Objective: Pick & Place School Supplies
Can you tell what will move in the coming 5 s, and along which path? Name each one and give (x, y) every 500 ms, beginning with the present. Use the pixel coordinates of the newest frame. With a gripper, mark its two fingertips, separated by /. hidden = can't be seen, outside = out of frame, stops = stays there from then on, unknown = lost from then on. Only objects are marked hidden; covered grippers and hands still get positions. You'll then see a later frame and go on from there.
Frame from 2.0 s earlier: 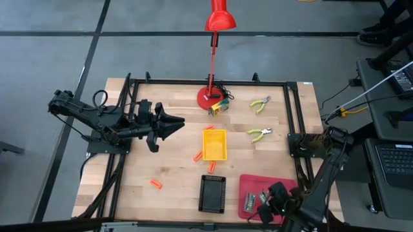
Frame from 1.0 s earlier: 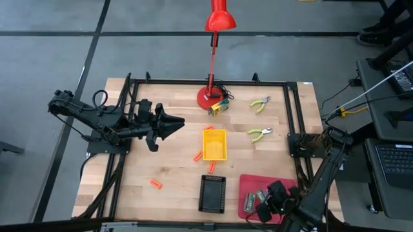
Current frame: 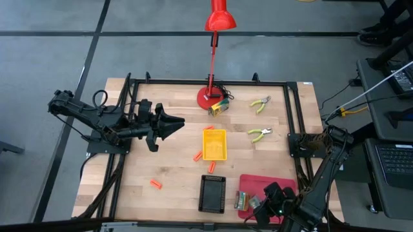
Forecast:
yellow and green crayon box: (219, 107) (219, 107) (219, 107) (219, 107) (219, 107) (219, 107) (219, 107) (216, 110) (208, 126) (195, 152) (188, 174)
robot's left gripper: (185, 121)/(185, 124) (185, 120)/(185, 124) (185, 122)/(186, 125) (198, 116)/(201, 122) (203, 110)/(206, 115) (204, 108)/(207, 112) (209, 109)/(212, 112) (211, 110)/(211, 110) (205, 120)/(205, 120) (190, 145)/(190, 145) (178, 174)/(178, 174)
robot's right gripper: (260, 203)/(262, 202) (251, 198)/(255, 196) (252, 155)/(256, 153) (256, 133)/(260, 131) (256, 132)/(260, 130) (256, 132)/(260, 130) (256, 133)/(260, 131) (256, 133)/(260, 131) (252, 134)/(255, 131) (236, 152)/(235, 146) (222, 158)/(219, 150)

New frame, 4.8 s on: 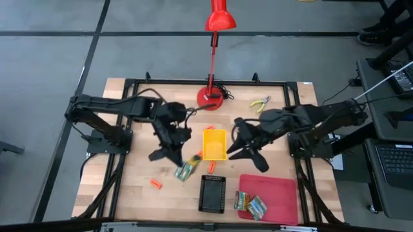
yellow and green crayon box: (187, 168) (191, 183) (203, 185) (212, 185) (212, 187) (212, 189) (215, 185) (216, 184) (216, 184) (241, 190) (259, 196)
robot's left gripper: (181, 166)/(181, 166) (182, 181)/(182, 181) (193, 185)/(193, 185) (203, 186)/(202, 186) (204, 184)/(204, 184) (202, 184)/(202, 184) (205, 182)/(205, 182) (207, 180)/(207, 180) (199, 159)/(194, 165) (178, 142)/(176, 153) (169, 127)/(170, 137)
robot's right gripper: (228, 159)/(226, 153) (217, 160)/(211, 147) (219, 163)/(210, 151) (221, 167)/(211, 155) (224, 176)/(212, 165) (233, 189)/(219, 179) (229, 187)/(216, 177) (224, 185)/(216, 179) (223, 184)/(217, 179) (245, 189)/(243, 185) (265, 197)/(265, 193)

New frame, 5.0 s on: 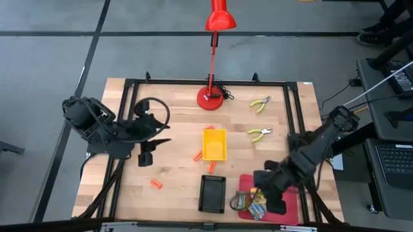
yellow and green crayon box: (258, 197) (266, 191) (266, 195) stops
robot's left gripper: (169, 128)/(170, 139) (170, 124)/(172, 134) (169, 119)/(173, 129) (174, 120)/(178, 129) (168, 142)/(173, 148) (186, 162)/(189, 168) (183, 152)/(189, 154) (157, 134)/(163, 135) (152, 131)/(158, 133) (151, 130)/(157, 132) (150, 124)/(155, 127)
robot's right gripper: (265, 198)/(265, 193) (268, 195)/(271, 193) (264, 198)/(270, 194) (248, 166)/(256, 162) (246, 148)/(252, 145) (247, 161)/(251, 156) (238, 154)/(242, 152) (218, 171)/(222, 169) (206, 165)/(213, 163) (206, 168)/(214, 169) (206, 168)/(214, 169)

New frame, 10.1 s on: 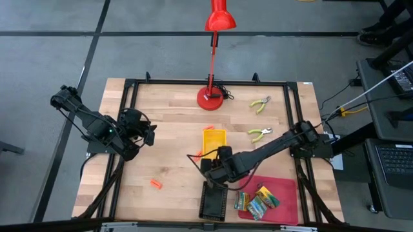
robot's left gripper: (151, 122)/(156, 125) (151, 122)/(157, 125) (151, 121)/(157, 125) (152, 122)/(157, 125) (172, 119)/(175, 121) (193, 117)/(193, 117) (201, 123)/(201, 123) (202, 124)/(202, 124) (206, 126)/(206, 126) stops
robot's right gripper: (214, 164)/(215, 164) (216, 146)/(218, 146) (218, 145)/(219, 145) (213, 141)/(221, 140) (226, 131)/(232, 130) (234, 149)/(240, 148) (241, 156)/(247, 156) (240, 151)/(246, 150) stops

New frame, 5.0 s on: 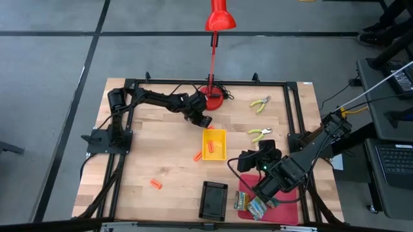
robot's left gripper: (207, 127)/(207, 127) (207, 131)/(207, 131) (206, 128)/(206, 128) (206, 120)/(206, 120) (208, 118)/(208, 118) (208, 120)/(212, 123) (210, 125)/(213, 127) (213, 127)/(217, 129) (211, 128)/(214, 130) (213, 127)/(216, 129) (208, 126)/(211, 128)

